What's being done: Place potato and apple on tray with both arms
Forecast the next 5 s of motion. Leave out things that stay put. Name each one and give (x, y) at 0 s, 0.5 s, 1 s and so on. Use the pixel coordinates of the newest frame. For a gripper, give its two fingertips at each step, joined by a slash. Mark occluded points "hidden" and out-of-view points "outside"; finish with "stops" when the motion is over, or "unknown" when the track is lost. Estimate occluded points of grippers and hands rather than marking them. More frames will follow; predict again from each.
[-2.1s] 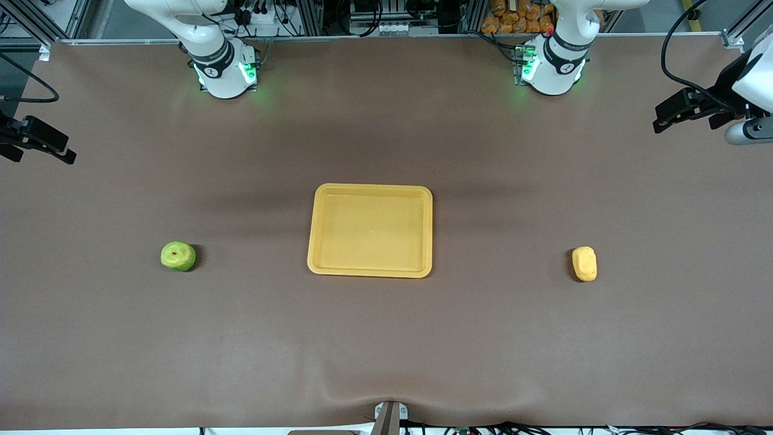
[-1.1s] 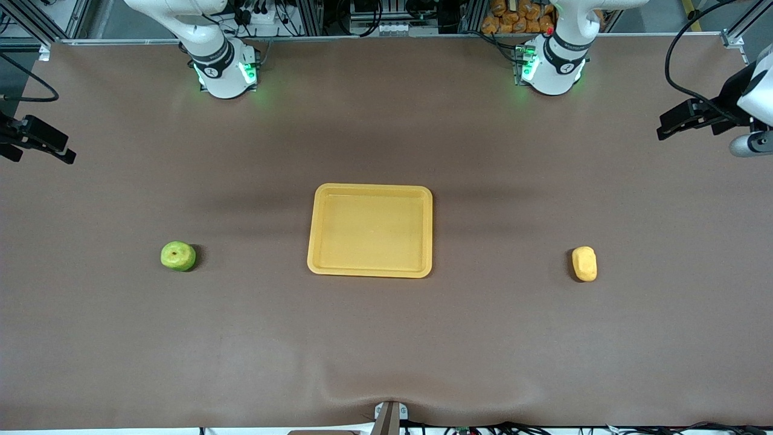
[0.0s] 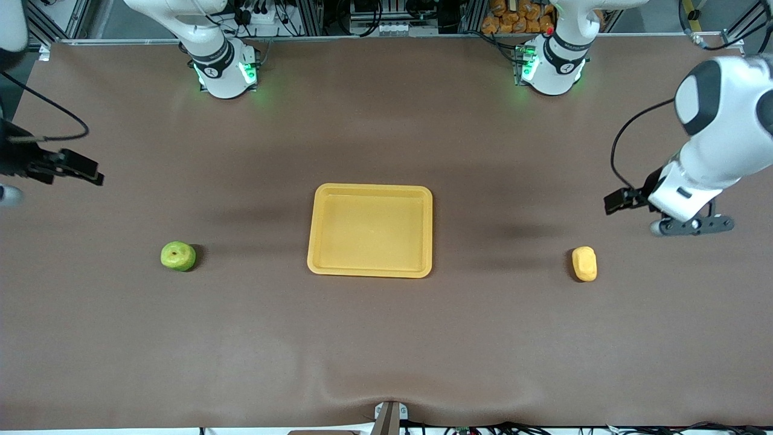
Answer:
green apple: (178, 256) (178, 256) (178, 256) (178, 256) (178, 256) (177, 256) (177, 255) (177, 254) (190, 250) (233, 239) (273, 231)
yellow potato: (585, 263) (585, 263) (585, 263) (585, 263) (585, 263) (584, 264) (583, 264) (581, 264) (576, 262) (562, 253) (533, 245)
robot's left gripper: (611, 215)/(652, 212) (599, 247)/(636, 243) (599, 261)/(633, 257) (590, 269)/(623, 264) (583, 269)/(614, 265) (578, 269)/(607, 265) (577, 268)/(603, 265) (578, 268)/(596, 266) (571, 268)/(588, 267) (556, 256)/(574, 257) (524, 245)/(543, 247)
robot's right gripper: (55, 180)/(101, 181) (76, 204)/(120, 205) (99, 222)/(138, 224) (117, 244)/(155, 244) (133, 262)/(169, 257) (148, 262)/(182, 260) (159, 259)/(190, 258) (164, 256)/(192, 256) (164, 247)/(191, 256) (220, 231)/(240, 252) (265, 219)/(276, 247)

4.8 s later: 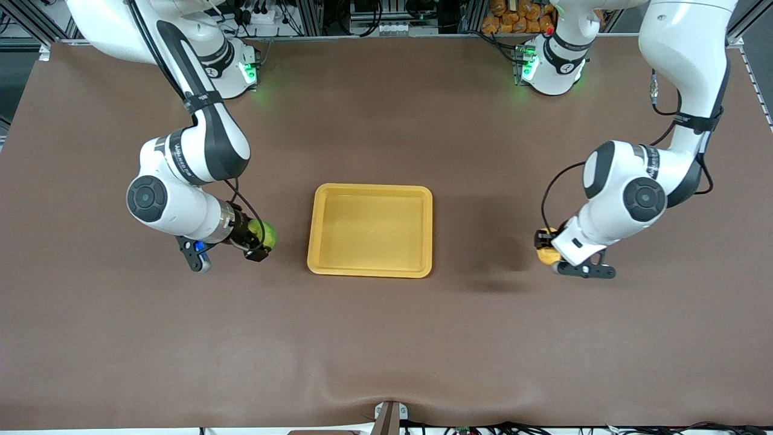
green apple: (260, 236) (287, 226) (311, 225) (330, 224) stops
yellow potato: (548, 248) (517, 242) (481, 234) (452, 228) hidden hidden hidden hidden (414, 232) stops
robot's left gripper: (542, 250)/(561, 251) (510, 242)/(528, 245) (476, 234)/(495, 237) (438, 229)/(457, 229) (409, 226)/(427, 226) (406, 229)/(423, 230) (409, 232)/(426, 234) (401, 234)/(433, 237) (426, 246)/(462, 246) (486, 245)/(526, 238) (535, 226)/(578, 213)
robot's right gripper: (251, 225)/(266, 250) (285, 211)/(292, 241) (323, 207)/(325, 236) (331, 210)/(333, 238) (330, 214)/(331, 241) (329, 213)/(330, 243) (318, 201)/(320, 236) (274, 197)/(283, 232) (190, 203)/(210, 233) (118, 194)/(148, 211) (36, 171)/(81, 173)

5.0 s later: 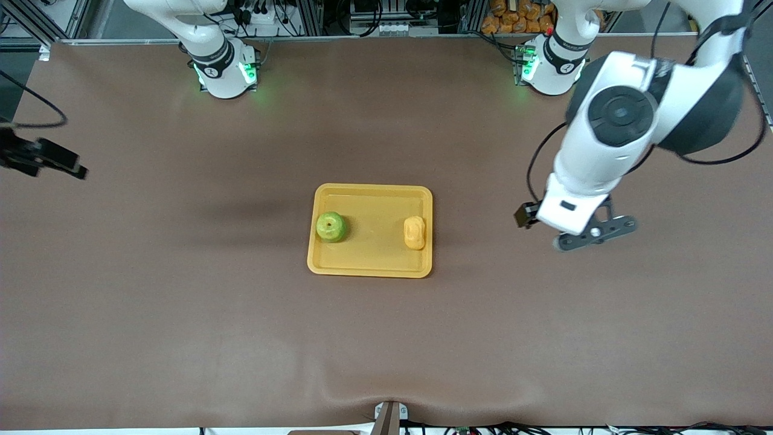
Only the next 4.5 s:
robot's left gripper: (530, 227)/(573, 214) (575, 215)/(622, 203) (605, 194)/(654, 187) (633, 165)/(686, 162) (651, 135)/(705, 133) (656, 121)/(711, 120) (649, 118)/(703, 118) (643, 126)/(695, 126) (644, 130)/(696, 130) unknown
robot's right gripper: (43, 173)/(87, 176) (21, 155)/(67, 155) (9, 153)/(58, 154) (12, 153)/(61, 154) (1, 152)/(52, 153) stops

